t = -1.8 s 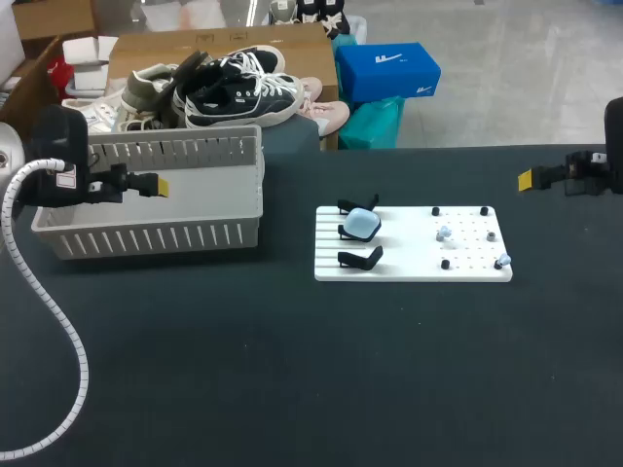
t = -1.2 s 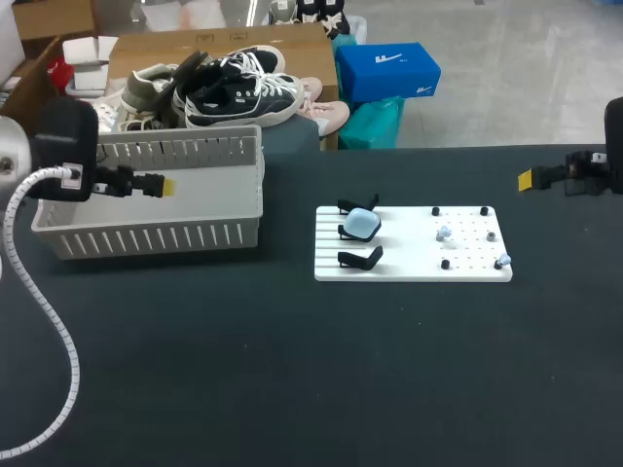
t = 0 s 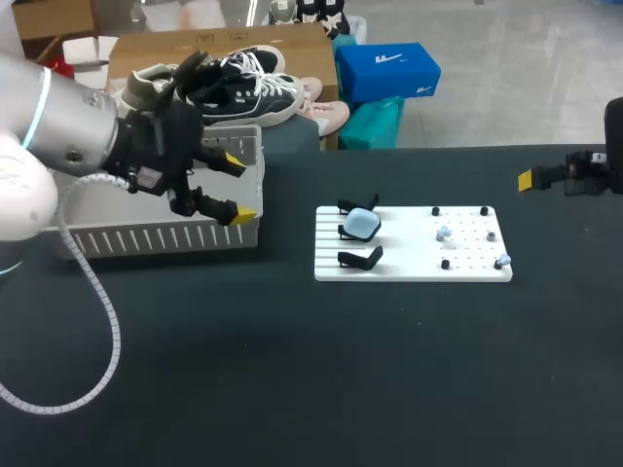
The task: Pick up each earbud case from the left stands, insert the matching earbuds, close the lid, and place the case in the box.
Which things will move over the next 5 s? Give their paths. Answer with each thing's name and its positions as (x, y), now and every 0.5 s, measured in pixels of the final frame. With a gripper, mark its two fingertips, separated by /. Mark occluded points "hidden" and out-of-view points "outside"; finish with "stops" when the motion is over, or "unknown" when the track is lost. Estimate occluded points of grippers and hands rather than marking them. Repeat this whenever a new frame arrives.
light blue earbud case: (361, 224) (361, 224) (361, 224) (361, 224) (361, 224) (361, 224) (361, 224) (362, 224) (362, 221) (358, 209) (346, 192)
robot's left gripper: (240, 172)/(250, 216) (276, 178)/(282, 225) (306, 181)/(309, 225) (327, 188)/(329, 229) (339, 195)/(343, 234) (344, 202)/(350, 238) (347, 207)/(353, 240) (351, 211)/(355, 234) (352, 218)/(354, 228) (349, 208)/(351, 218) (326, 190)/(329, 201)

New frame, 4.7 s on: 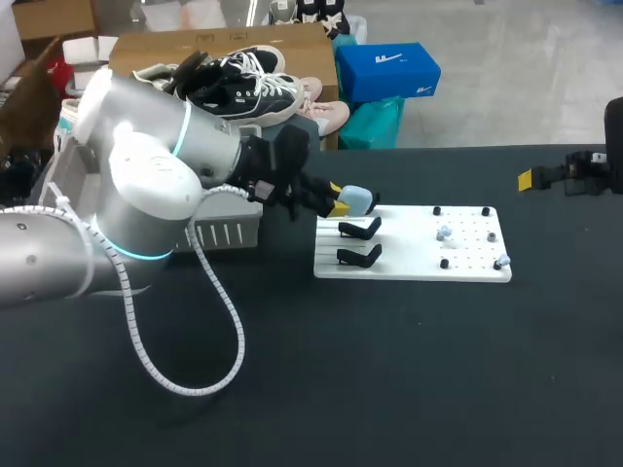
light blue earbud case: (354, 200) (341, 187) (365, 183) (384, 193) (396, 198) (396, 196) (394, 199) (399, 204) (395, 199) (392, 179) (398, 176)
robot's left gripper: (343, 199)/(345, 210) (323, 184)/(326, 195) (356, 178)/(359, 190) (372, 191)/(373, 204) (385, 195)/(384, 208) (385, 190)/(384, 202) (382, 195)/(383, 208) (388, 201)/(388, 213) (385, 205)/(385, 217) (378, 178)/(381, 191) (387, 176)/(390, 190)
robot's right gripper: (522, 184)/(565, 188) (502, 195)/(544, 194) (446, 222)/(486, 212) (428, 222)/(466, 210) (428, 221)/(462, 208) (428, 221)/(460, 206) (420, 221)/(451, 205) (409, 214)/(438, 197) (408, 204)/(437, 187) (456, 216)/(489, 200) (488, 238)/(523, 218)

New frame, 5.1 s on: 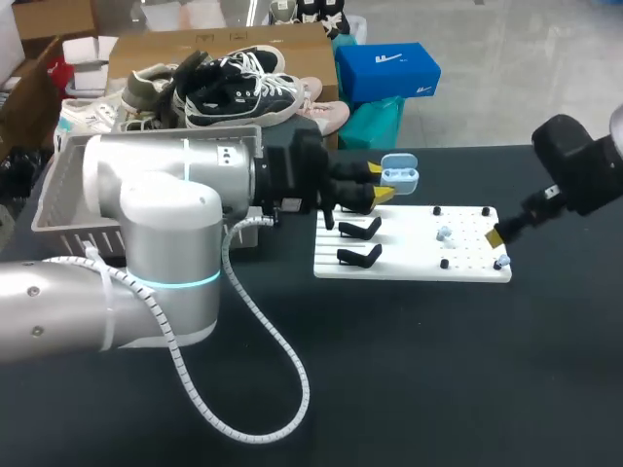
robot's right gripper: (492, 240)/(528, 220) (504, 258)/(544, 237) (503, 275)/(547, 248) (490, 282)/(538, 260) (488, 276)/(534, 257) (484, 270)/(524, 251) (490, 265)/(522, 250) (495, 269)/(519, 259) (495, 269)/(516, 260) (498, 267)/(515, 261) (499, 265)/(512, 260)

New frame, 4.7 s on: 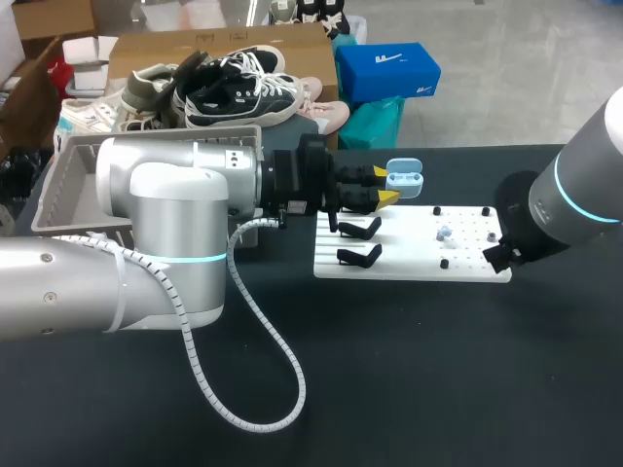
light blue earbud: hidden hidden hidden hidden hidden (503, 245) (473, 208) (444, 179) (424, 168) (415, 167) (414, 168)
robot's right gripper: (498, 266)/(514, 260) (501, 265)/(510, 261) (502, 262)/(510, 259) (504, 260)/(512, 257) (507, 258)/(516, 256) (498, 250)/(508, 252) (475, 219)/(485, 224) (443, 175)/(453, 179) (424, 168)/(434, 172) (414, 166)/(423, 169) (413, 169)/(422, 172)

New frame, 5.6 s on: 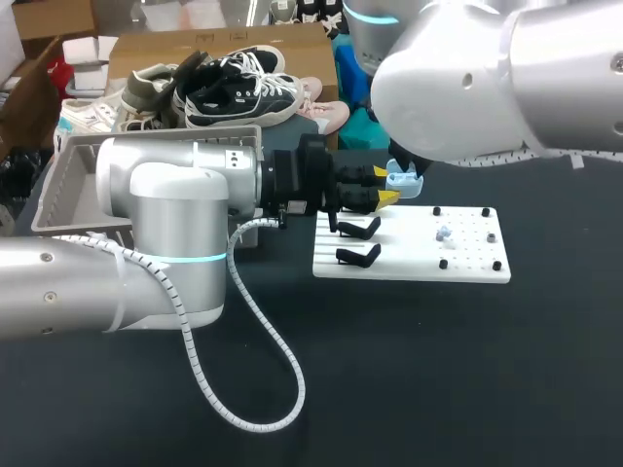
robot's right gripper: (412, 170)/(421, 173) (411, 171)/(420, 175) (409, 175)/(418, 179) (410, 175)/(419, 179) (401, 173)/(418, 180) (397, 189)/(428, 201) (413, 223)/(461, 236) (418, 236)/(472, 247) (429, 241)/(474, 253) (434, 235)/(471, 246) (440, 235)/(468, 244)

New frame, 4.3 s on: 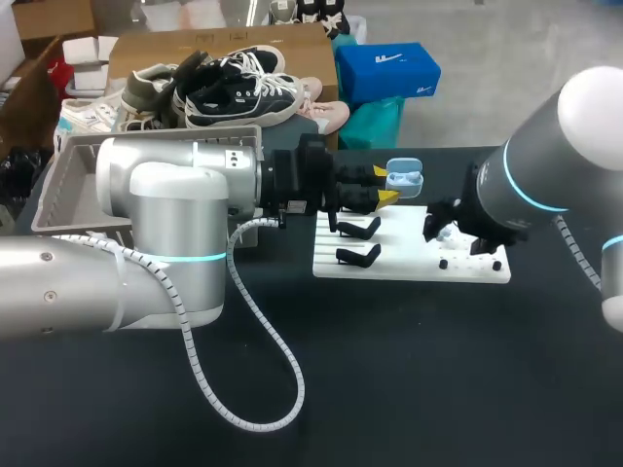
light blue earbud case: (404, 179) (404, 179) (401, 177) (396, 175) (390, 172) stops
light blue earbud: (412, 177) (412, 177) (409, 176) (403, 173) (398, 170) stops
robot's left gripper: (394, 181)/(397, 194) (394, 181)/(397, 194) (394, 181)/(397, 194) (389, 175)/(391, 189) (380, 173)/(383, 187) stops
robot's right gripper: (432, 238)/(472, 249) (438, 235)/(470, 245) (439, 233)/(463, 242) (439, 233)/(463, 242) (438, 232)/(461, 242) (437, 233)/(456, 243) (437, 236)/(453, 244) (437, 234)/(451, 241) (441, 236)/(449, 240) (444, 228)/(452, 232) (458, 236)/(467, 238)

